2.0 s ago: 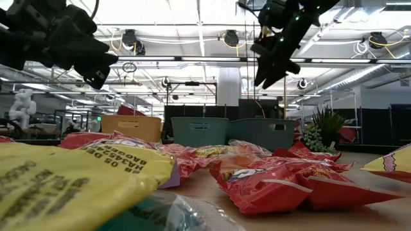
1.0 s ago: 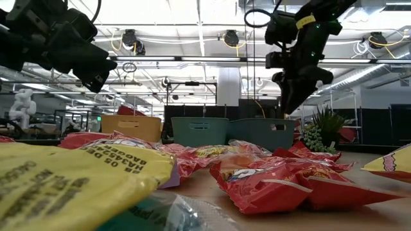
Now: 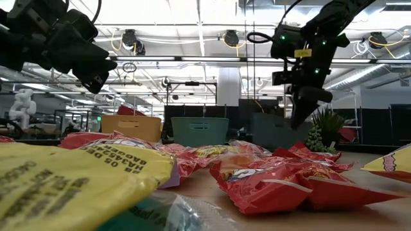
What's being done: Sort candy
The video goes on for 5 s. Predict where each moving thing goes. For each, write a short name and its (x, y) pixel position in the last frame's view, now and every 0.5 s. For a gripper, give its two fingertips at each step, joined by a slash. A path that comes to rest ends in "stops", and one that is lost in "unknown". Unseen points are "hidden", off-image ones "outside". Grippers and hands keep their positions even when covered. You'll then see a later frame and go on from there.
dark gray-blue basket: (281, 132) (272, 130) (271, 129) (270, 129) (269, 128) (268, 127) (267, 127) (267, 133) stops
robot's right gripper: (293, 129)/(293, 128) (285, 122)/(285, 122) (287, 119)/(287, 119) (288, 119)/(287, 119) (283, 118)/(283, 117) (283, 118)/(283, 117) (281, 117)/(280, 116) (282, 117)/(280, 116) (280, 106)/(277, 103) (275, 84)/(282, 87) (294, 47)/(304, 55)

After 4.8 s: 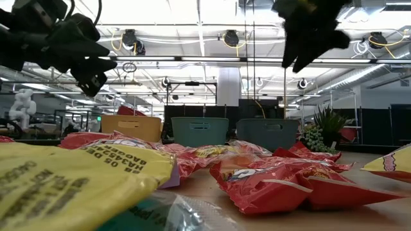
small orange wrapped candy: hidden hidden hidden hidden hidden hidden hidden hidden (135, 132) (174, 101) (197, 89)
robot's left gripper: (114, 64)/(106, 51) (122, 60)/(115, 50) (136, 42)/(133, 34) (159, 48)/(158, 38) (165, 60)/(169, 48) (161, 68)/(167, 52) (129, 124)/(131, 120) (117, 157)/(117, 161) (130, 137)/(130, 137) (176, 94)/(177, 93) (200, 83)/(200, 82)
robot's right gripper: (284, 68)/(294, 72) (312, 22)/(321, 34) (337, 41)/(343, 53) (344, 58)/(346, 72) (353, 61)/(353, 75) (344, 58)/(345, 71) (339, 57)/(341, 71) (335, 57)/(338, 71) (335, 57)/(338, 71) (335, 54)/(337, 69) (334, 52)/(337, 67)

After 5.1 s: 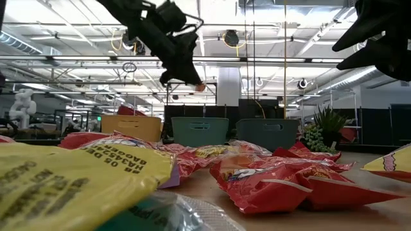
yellow candy packet: hidden hidden hidden hidden hidden (403, 155) (405, 145) (350, 90) (215, 65) (153, 81) hidden
robot's left gripper: (199, 86)/(201, 84) (202, 89)/(205, 86) (199, 79)/(203, 75) (189, 69)/(192, 61) (175, 56)/(178, 47) (140, 67)/(136, 51) (94, 57)/(85, 39) (69, 92)/(57, 85) (73, 84)/(61, 76) (79, 70)/(67, 62) (74, 70)/(60, 60)
robot's right gripper: (333, 52)/(337, 68) (333, 52)/(338, 68) (337, 53)/(341, 70) (379, 60)/(370, 91) outside outside outside (348, 98)/(348, 98) (184, 43)/(184, 43) (144, 82)/(146, 83) (137, 91)/(148, 96)

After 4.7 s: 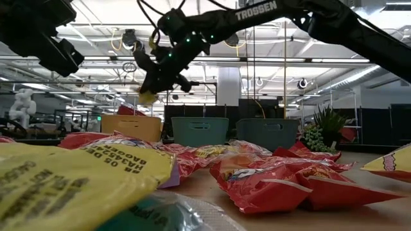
red candy packet: (311, 153) (311, 153) (311, 153) (311, 153) (311, 153) (311, 153) (309, 153) (298, 152) (296, 131) (273, 88) (263, 93)
robot's left gripper: (74, 70)/(61, 60) (75, 68)/(61, 59) (93, 55)/(82, 45) (103, 47)/(95, 36) (115, 53)/(115, 43) (126, 29)/(125, 15) (126, 28)/(126, 14) (124, 37)/(123, 27) (123, 41)/(121, 31) stops
robot's right gripper: (141, 91)/(145, 93) (137, 88)/(151, 95) (186, 68)/(198, 71) (244, 54)/(257, 58) (303, 59)/(319, 71) (324, 64)/(337, 76) (314, 107)/(323, 108) (307, 178)/(318, 172) (316, 147)/(318, 146) (275, 85)/(276, 86) (263, 95)/(269, 96)

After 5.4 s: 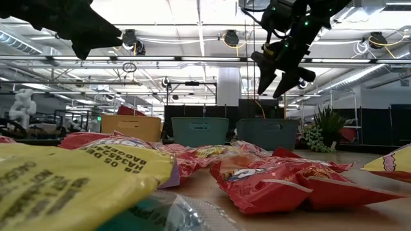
small red wrapped candy: (247, 148) (247, 148) (247, 148) (247, 148) (242, 136) (229, 105) (216, 74) hidden hidden hidden hidden
robot's right gripper: (258, 95)/(272, 98) (248, 88)/(263, 96) (231, 65)/(238, 75) (261, 126)/(258, 126) (268, 166)/(262, 162) (276, 155)/(276, 155) (231, 82)/(231, 82) (189, 83)/(190, 83) (196, 94)/(204, 96) (193, 93)/(203, 96) (201, 80)/(206, 88)

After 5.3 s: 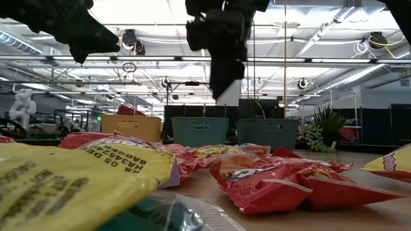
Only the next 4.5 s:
yellow candy packet: (217, 153) (217, 153) (217, 152) (225, 134) (232, 116) (196, 105) (152, 100) hidden hidden hidden
robot's right gripper: (213, 91)/(216, 100) (220, 142)/(223, 143) (234, 160)/(235, 160) (239, 134)/(239, 134) (240, 116)/(240, 117) (184, 83)/(185, 83) (140, 89)/(141, 90) (135, 89)/(144, 95) (136, 92)/(147, 98) (145, 70)/(153, 75)

